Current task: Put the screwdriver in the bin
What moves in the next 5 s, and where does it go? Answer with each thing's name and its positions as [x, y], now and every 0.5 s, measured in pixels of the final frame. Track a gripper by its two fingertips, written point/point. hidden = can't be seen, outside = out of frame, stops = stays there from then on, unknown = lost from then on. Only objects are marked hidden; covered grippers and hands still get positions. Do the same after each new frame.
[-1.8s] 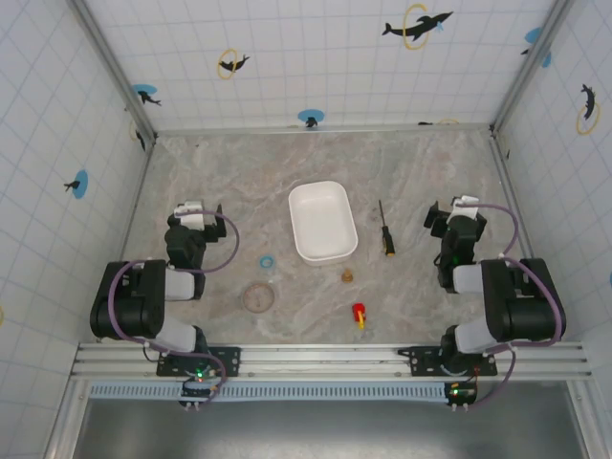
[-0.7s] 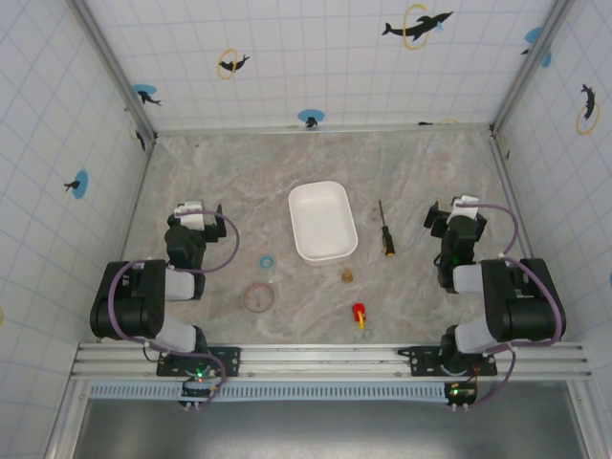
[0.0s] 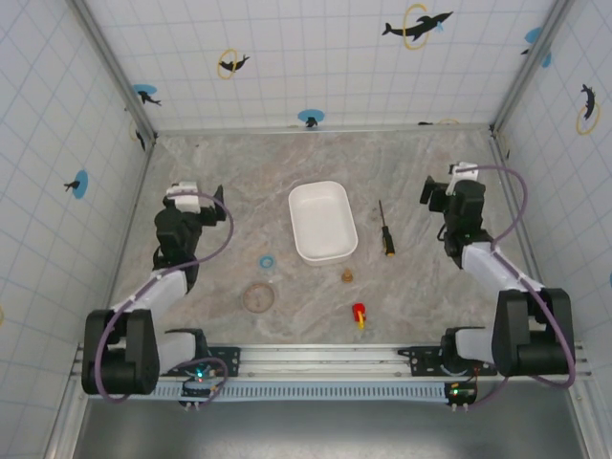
black and orange screwdriver: [386, 232] [386, 232] [386, 232] [386, 232] [386, 232] [386, 232] [364, 214] [340, 193] [326, 201] [323, 217] [323, 224]
robot's left gripper: [186, 186]/[221, 188] [229, 204]/[256, 205] [238, 228]/[263, 227] [238, 232]/[263, 230] [236, 233]/[262, 231] [236, 235]/[262, 232] [236, 236]/[262, 233] [235, 236]/[261, 234] [235, 237]/[262, 236] [239, 239]/[266, 239] [248, 240]/[272, 242]
robot's right gripper: [429, 178]/[464, 183] [382, 214]/[412, 215] [375, 236]/[401, 235] [375, 242]/[396, 241] [379, 241]/[390, 240] [381, 242]/[389, 241] [360, 192]/[368, 193] [332, 201]/[341, 200] [322, 217]/[330, 216] [322, 231]/[330, 230] [322, 235]/[330, 234]

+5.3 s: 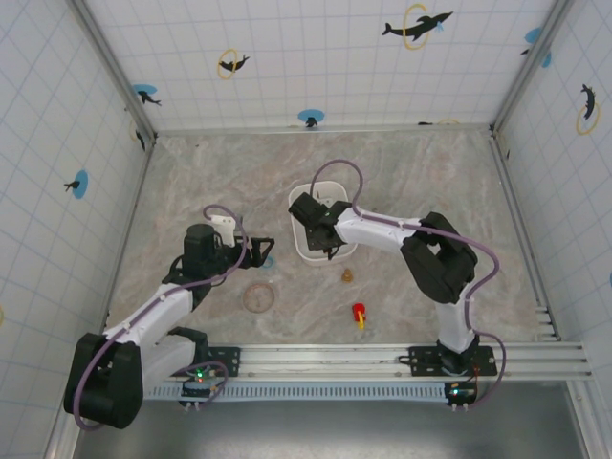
robot's left gripper: [248, 239]/[272, 241] [250, 241]/[273, 243] [250, 242]/[274, 243] [250, 234]/[274, 237] [227, 207]/[258, 214] [213, 211]/[246, 216] [194, 209]/[229, 210] [195, 215]/[228, 215] [193, 210]/[226, 211] [183, 213]/[215, 211] [183, 209]/[215, 207]
robot's right gripper: [322, 238]/[330, 236] [322, 241]/[331, 239] [320, 240]/[334, 238] [316, 230]/[338, 225] [359, 208]/[384, 202] [399, 207]/[426, 204] [426, 209]/[454, 211] [432, 200]/[460, 204] [444, 208]/[470, 215] [445, 203]/[473, 212] [441, 202]/[475, 212]

